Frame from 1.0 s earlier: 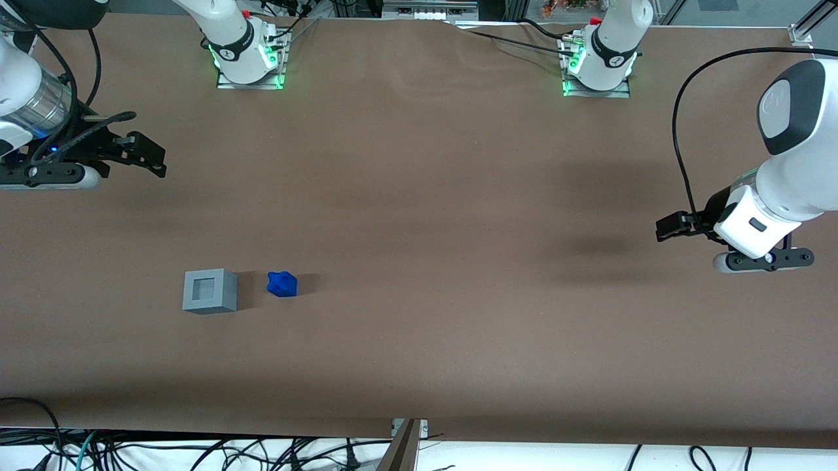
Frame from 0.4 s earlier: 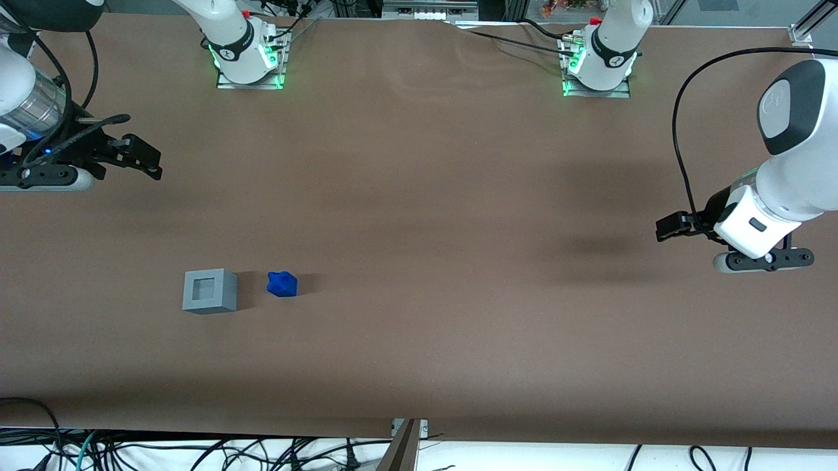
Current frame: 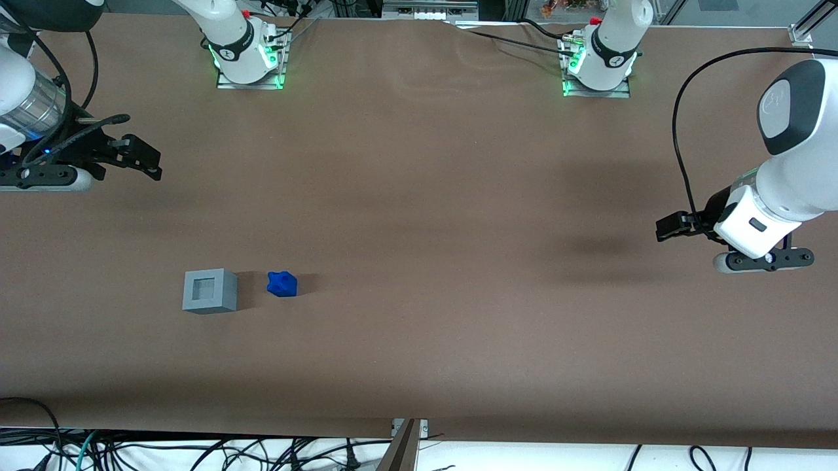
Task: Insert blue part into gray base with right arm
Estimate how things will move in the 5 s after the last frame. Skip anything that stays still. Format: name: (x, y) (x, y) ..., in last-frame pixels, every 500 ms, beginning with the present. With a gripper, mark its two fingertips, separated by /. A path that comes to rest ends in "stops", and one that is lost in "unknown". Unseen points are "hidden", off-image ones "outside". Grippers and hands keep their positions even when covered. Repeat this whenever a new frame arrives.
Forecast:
blue part: (281, 284) (281, 284) (281, 284) (281, 284) (281, 284) (281, 284) (280, 283) (276, 282) (238, 275) (206, 277) (198, 277)
gripper: (105, 177)/(157, 177) (105, 177)/(157, 177) (105, 177)/(157, 177) (119, 184)/(169, 183) (194, 244)/(236, 242) (253, 281)/(290, 281) (262, 286)/(294, 287) (272, 287)/(291, 287) (222, 278)/(244, 274) (175, 280)/(196, 276) (179, 280)/(200, 277)

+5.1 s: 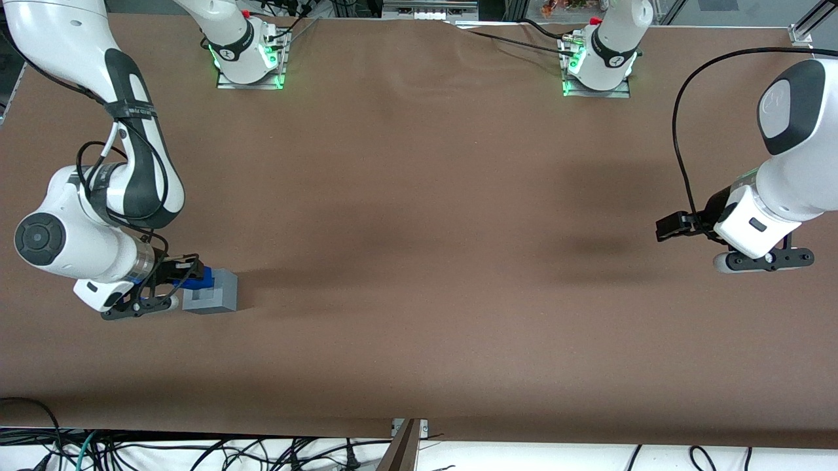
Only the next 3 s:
gripper: (180, 281)/(200, 277) (181, 286)/(201, 282) (182, 289)/(203, 285) (184, 292)/(204, 288) (174, 296)/(205, 291) (130, 263)/(175, 256) (97, 199)/(147, 190)

